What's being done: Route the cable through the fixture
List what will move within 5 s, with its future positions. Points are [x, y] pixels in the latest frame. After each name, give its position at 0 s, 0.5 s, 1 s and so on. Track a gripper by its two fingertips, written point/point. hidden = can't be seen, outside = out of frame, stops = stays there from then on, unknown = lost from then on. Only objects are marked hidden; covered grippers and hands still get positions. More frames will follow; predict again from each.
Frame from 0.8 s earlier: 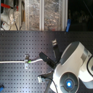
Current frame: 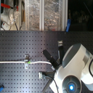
white cable: [31, 63] [32, 63] [32, 63] [31, 61] [31, 60] [30, 60] [30, 61] [29, 61] stops
robot's right gripper: [59, 68]/[59, 67] [59, 69]/[59, 69] [60, 69]/[60, 69] [58, 65]/[59, 65] [56, 63]/[57, 62] [56, 62]/[57, 61] [54, 59]/[55, 58] [51, 58]/[52, 57] [52, 57]/[53, 57] stops

